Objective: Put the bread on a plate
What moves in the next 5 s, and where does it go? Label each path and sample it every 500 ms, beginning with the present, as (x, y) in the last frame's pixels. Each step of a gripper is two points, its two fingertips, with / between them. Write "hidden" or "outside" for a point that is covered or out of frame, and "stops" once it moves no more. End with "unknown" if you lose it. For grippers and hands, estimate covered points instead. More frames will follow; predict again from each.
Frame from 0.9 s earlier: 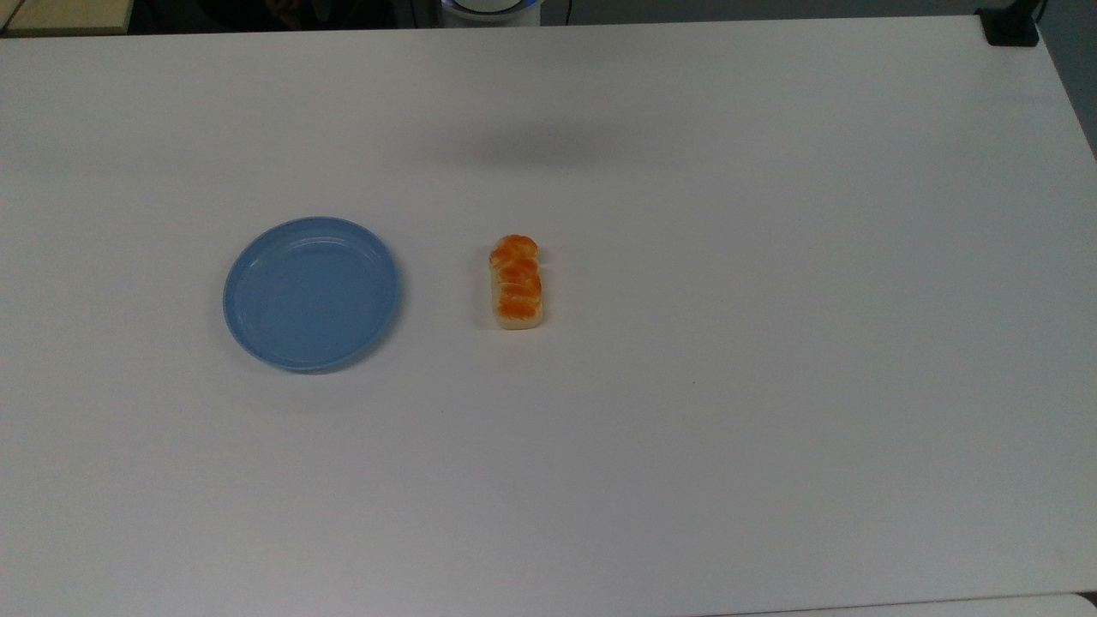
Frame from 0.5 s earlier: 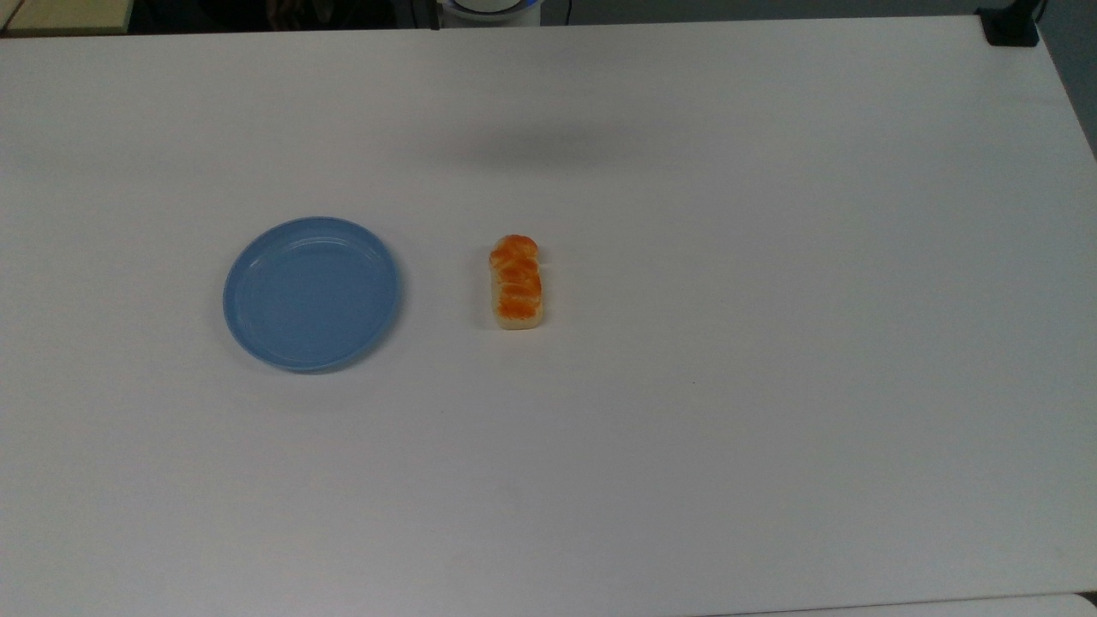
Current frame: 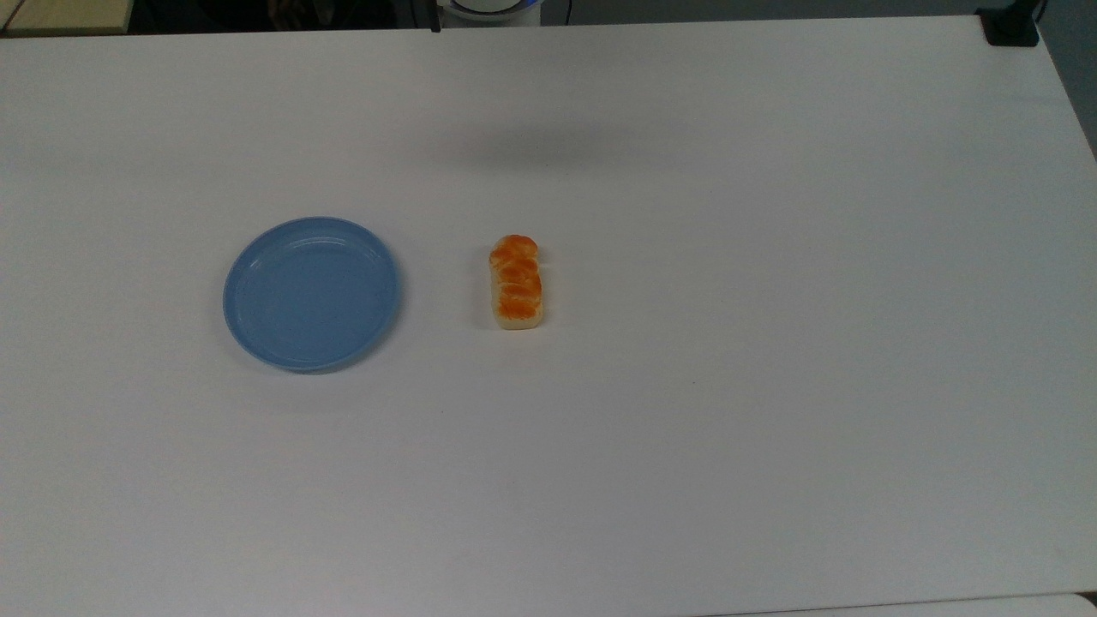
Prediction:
golden bread roll: (518, 281) (518, 281) (518, 281) (518, 281) (518, 281) (518, 281) (518, 281) (518, 281) (514, 283) (456, 277) (353, 274)
gripper: (331, 21)/(430, 29) (345, 35)/(442, 41) (391, 139)/(482, 138) (436, 184)/(521, 180) (477, 228)/(555, 222) (483, 247)/(556, 243) (484, 257)/(556, 254) (481, 271)/(548, 270) (502, 279)/(526, 279) (447, 272)/(473, 274) (342, 266)/(368, 273)

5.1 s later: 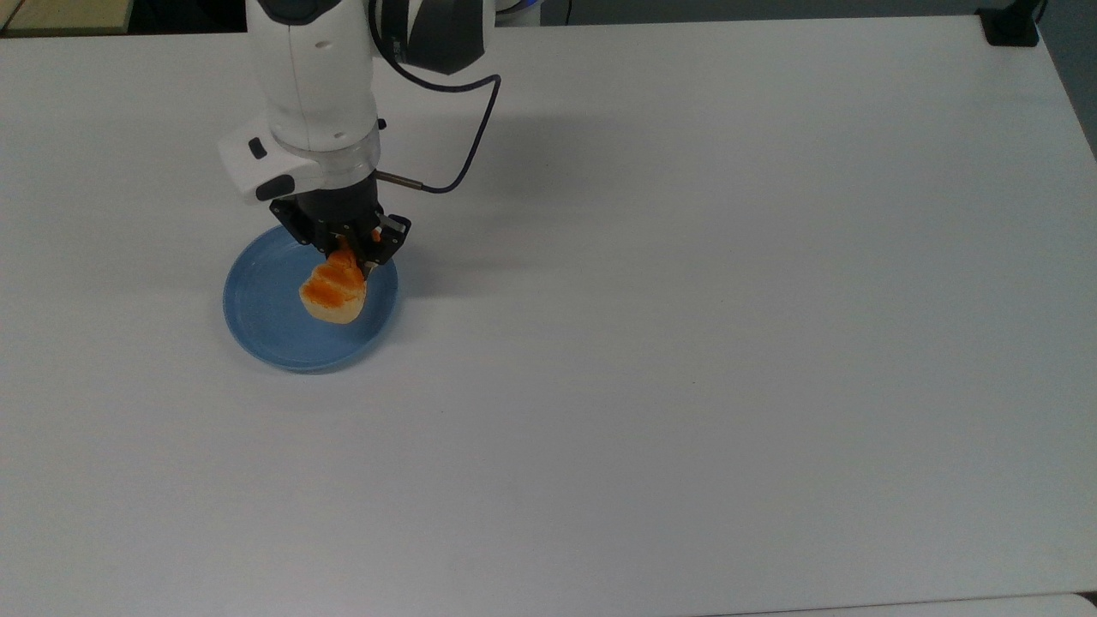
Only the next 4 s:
golden bread roll: (343, 274) (321, 293) stops
gripper: (339, 267)/(364, 273) (319, 285)/(340, 292) (300, 281)/(349, 297) (265, 248)/(340, 274) (263, 61)/(357, 87) outside/(435, 8) (330, 3)/(432, 1) (324, 11)/(426, 19) (312, 6)/(411, 21)

